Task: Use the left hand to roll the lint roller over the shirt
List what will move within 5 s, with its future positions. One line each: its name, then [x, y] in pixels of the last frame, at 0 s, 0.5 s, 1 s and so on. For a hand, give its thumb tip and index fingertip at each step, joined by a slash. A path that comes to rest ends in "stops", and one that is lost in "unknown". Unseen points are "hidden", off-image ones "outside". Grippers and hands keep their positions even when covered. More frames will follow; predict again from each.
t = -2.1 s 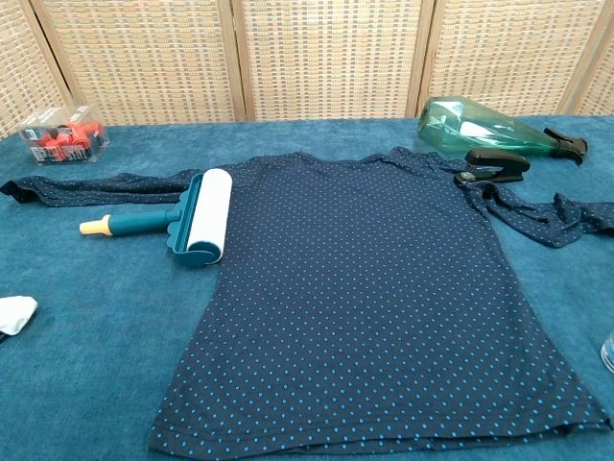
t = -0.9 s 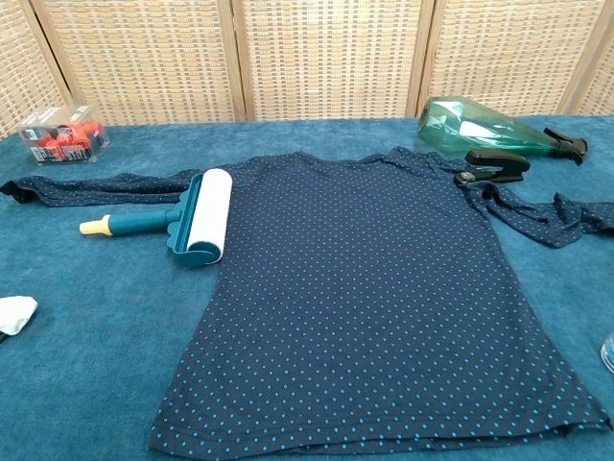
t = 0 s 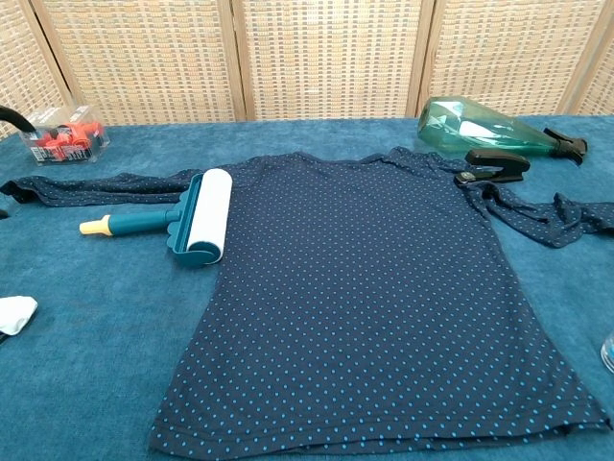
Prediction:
teal and white lint roller: [182, 220] [182, 220] [182, 220] [182, 220] [182, 219] [189, 212] [209, 211] [231, 231] [240, 239] [264, 238] [301, 237]
left robot hand: [8, 215]/[36, 133] [72, 211]/[85, 169] [110, 222]/[117, 191] [129, 231]/[134, 207] [142, 236]/[142, 212] [155, 228]/[149, 203] [173, 223]/[168, 197] [193, 240]/[190, 214] [201, 246]/[202, 219] [224, 242]/[227, 215] [263, 238]/[265, 210]

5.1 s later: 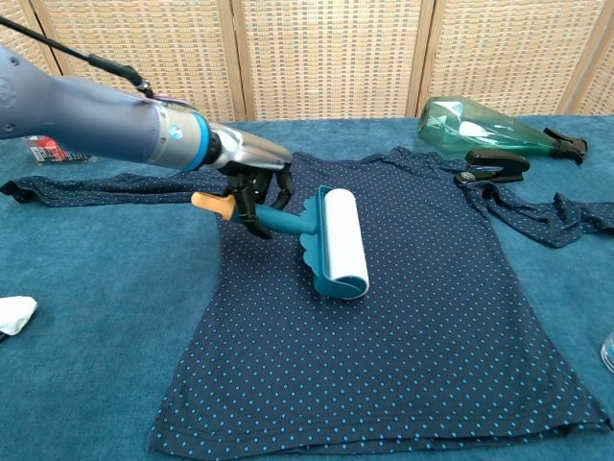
teal and white lint roller: [309, 236] [327, 243] [270, 234] [232, 225] [271, 227] [316, 233] [286, 230] [221, 224] [190, 219] [210, 220] [254, 222]
left robot hand: [271, 237]/[272, 209] [290, 245]/[292, 216] [231, 238]/[233, 210] [195, 232]/[196, 205] [233, 233]/[234, 206] [277, 240]/[277, 213] [247, 239]/[248, 211] [182, 234]/[184, 207] [151, 229]/[153, 202] [171, 230]/[173, 203] [215, 232]/[216, 205]

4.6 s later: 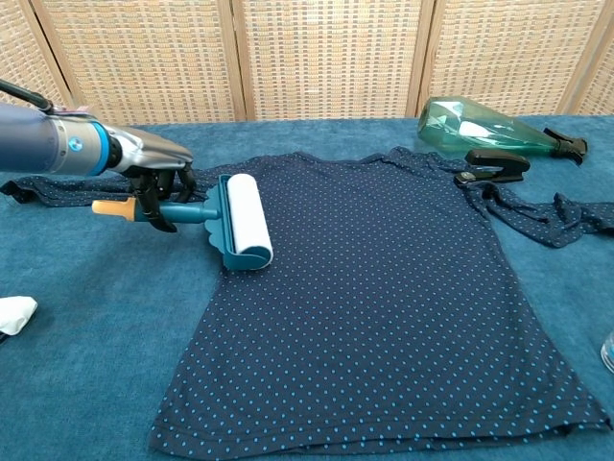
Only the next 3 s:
teal and white lint roller: [215, 220] [263, 222] [306, 225] [310, 228] [255, 224] [206, 219] [174, 217]
left robot hand: [177, 230]/[178, 204] [224, 232]/[225, 205] [267, 235]/[268, 208] [269, 243]/[273, 214] [213, 239]/[218, 210] [166, 232]/[170, 204] [132, 228]/[138, 200]

